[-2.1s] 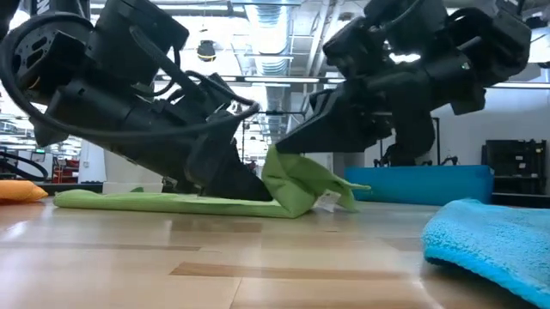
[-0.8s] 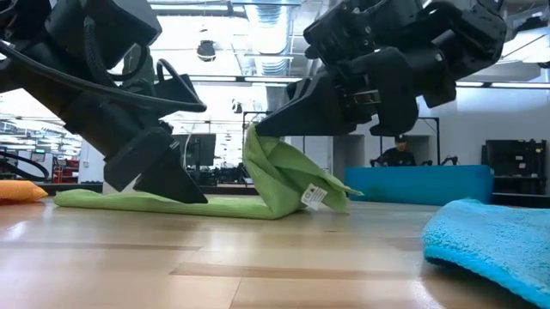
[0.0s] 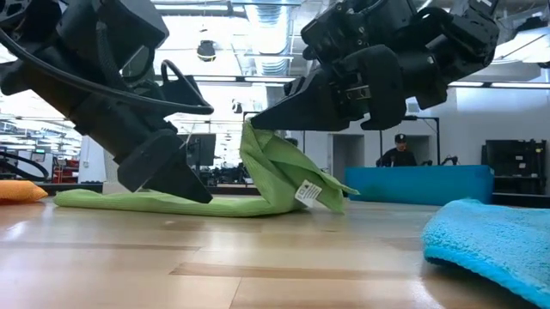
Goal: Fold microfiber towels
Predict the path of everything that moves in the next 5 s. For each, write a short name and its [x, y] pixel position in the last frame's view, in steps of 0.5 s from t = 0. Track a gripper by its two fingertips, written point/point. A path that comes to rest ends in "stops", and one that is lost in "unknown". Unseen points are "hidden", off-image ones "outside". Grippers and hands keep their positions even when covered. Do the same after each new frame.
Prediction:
green microfiber towel: [226, 186] [217, 197] [208, 201] [208, 200] [207, 200] [201, 198] [195, 199] [191, 202] stops
blue microfiber towel: [497, 245] [497, 245] [497, 245] [497, 245] [495, 247] [476, 249] [464, 249] stops
robot's left gripper: [208, 200]/[208, 200] [208, 200]/[208, 200] [211, 199]/[211, 199] [211, 198]/[211, 198] [212, 197]/[212, 197] [211, 198]/[211, 198] [207, 166]/[207, 166] [203, 127]/[203, 127] [197, 165]/[197, 165] [194, 171]/[196, 170] [197, 172]/[197, 172]
robot's right gripper: [253, 124]/[252, 124] [236, 170]/[235, 169] [208, 195]/[204, 188] [266, 141]/[253, 140] [355, 207]/[335, 189] [312, 189]/[302, 171] [273, 147]/[271, 136] [272, 116]/[271, 110] [280, 148]/[276, 144] [279, 145]/[275, 142] [282, 140]/[277, 138]

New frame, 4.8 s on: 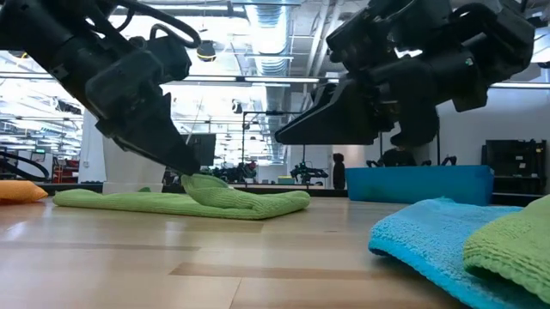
robot's left gripper: [194, 172]/[196, 172] [202, 167]/[202, 167] [196, 157]/[196, 157] [185, 175]/[186, 179] [191, 189]/[191, 191] [228, 153]/[228, 153] [214, 166]/[214, 166] [203, 177]/[203, 177] [203, 177]/[203, 177] [181, 189]/[181, 189] [181, 179]/[183, 181]
robot's right gripper: [281, 140]/[276, 138] [282, 139]/[278, 138] [286, 141]/[280, 140] [288, 146]/[283, 145] [289, 147]/[283, 146] [293, 148]/[286, 147] [294, 154]/[288, 153] [273, 170]/[269, 167] [264, 210]/[263, 203] [264, 213]/[263, 206] [265, 215]/[264, 208]

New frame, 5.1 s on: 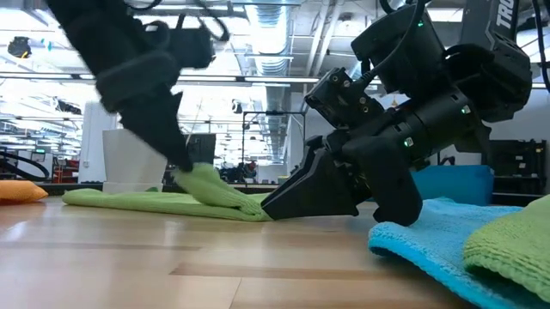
green microfiber towel: [191, 199] [191, 199] [189, 203] [189, 203] [185, 202] [184, 202] [185, 203] [181, 203] [174, 203] [175, 203] [183, 203]
robot's left gripper: [185, 166]/[188, 169] [231, 97]/[239, 97] [228, 194]/[229, 195] [209, 199]/[209, 199] [216, 192]/[216, 192] [211, 191]/[211, 191] [201, 209]/[201, 209] [199, 212]/[199, 212] [192, 176]/[192, 176] [179, 165]/[179, 165] [163, 200]/[163, 200]
robot's right gripper: [266, 216]/[265, 209] [266, 217]/[265, 210] [268, 219]/[267, 212] [240, 132]/[243, 132] [235, 199]/[240, 197] [237, 203]/[242, 200] [228, 157]/[234, 157] [225, 206]/[232, 205] [239, 152]/[245, 152] [249, 201]/[255, 200] [268, 119]/[271, 121]

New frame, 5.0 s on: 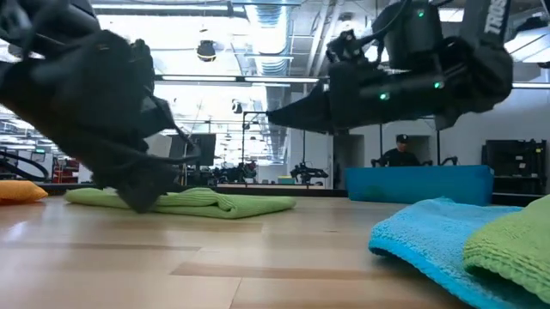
green microfiber towel: [184, 203] [265, 207] [265, 207] [265, 207] [266, 207] [270, 204] [274, 196] [281, 193] [288, 190] [295, 192] [297, 194]
robot's left gripper: [166, 201]/[166, 201] [244, 182]/[244, 182] [181, 132]/[182, 132] [148, 192]/[166, 188] [165, 204]/[176, 204] [183, 194]/[184, 194] [237, 141]/[238, 141] [260, 119]/[261, 119] [281, 128]/[282, 127] [310, 145]/[311, 145] [313, 145]/[315, 145]
robot's right gripper: [269, 118]/[272, 120] [286, 141]/[286, 142] [287, 155]/[288, 155] [286, 153]/[287, 153] [286, 153]/[287, 153] [295, 135]/[296, 136] [306, 136]/[307, 137] [317, 132]/[320, 132] [326, 125]/[328, 124] [339, 104]/[341, 105] [340, 106]/[342, 107]

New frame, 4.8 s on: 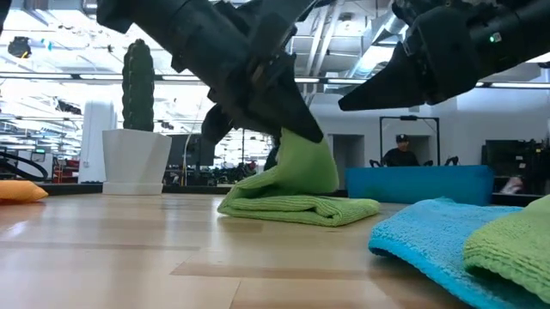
green microfiber towel: [297, 191] [297, 197] [299, 202] [303, 202] [298, 200] [292, 199] [278, 197] [270, 198] [273, 202] stops
robot's left gripper: [315, 143]/[316, 142] [313, 168]/[314, 167] [327, 152]/[348, 136] [295, 146]/[315, 131] [261, 155]/[279, 154] [235, 193]/[252, 199] [229, 187]/[245, 193] [269, 167]/[288, 168] [266, 207]/[285, 212] [269, 127]/[287, 125] [270, 197]/[286, 204]
robot's right gripper: [340, 106]/[342, 107] [340, 107]/[342, 107] [341, 109]/[343, 109] [326, 109]/[328, 112] [330, 140]/[331, 141] [320, 158]/[323, 157] [279, 201]/[285, 199] [276, 203]/[282, 202] [279, 154]/[284, 155] [279, 190]/[284, 191] [279, 198]/[284, 198]

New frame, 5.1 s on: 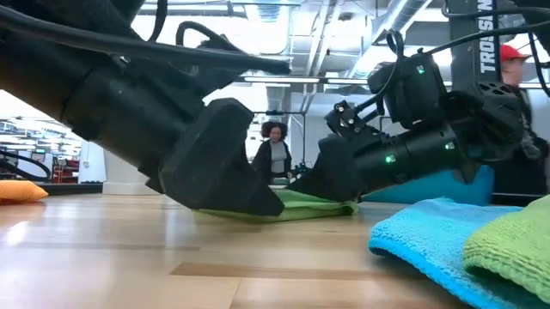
green microfiber towel: [273, 203] [272, 203] [272, 203] [265, 203] [282, 193] [326, 166] [368, 155] [392, 161] [412, 169] hidden hidden
robot's left gripper: [263, 202]/[278, 211] [269, 118]/[281, 117] [226, 164]/[237, 168] [210, 183]/[221, 185] [226, 126]/[236, 124] [218, 84]/[226, 80] [216, 87]/[223, 84] [216, 86]/[223, 83] [216, 87]/[223, 84] [227, 85]/[231, 77] [136, 105]/[129, 95]
robot's right gripper: [278, 196]/[284, 196] [294, 152]/[299, 154] [295, 182]/[307, 182] [296, 219]/[305, 218] [303, 199]/[304, 200] [335, 142]/[337, 143] [384, 137]/[385, 137] [416, 157]/[417, 157] [420, 164]/[427, 164] [404, 148]/[424, 150] [398, 126]/[408, 137]

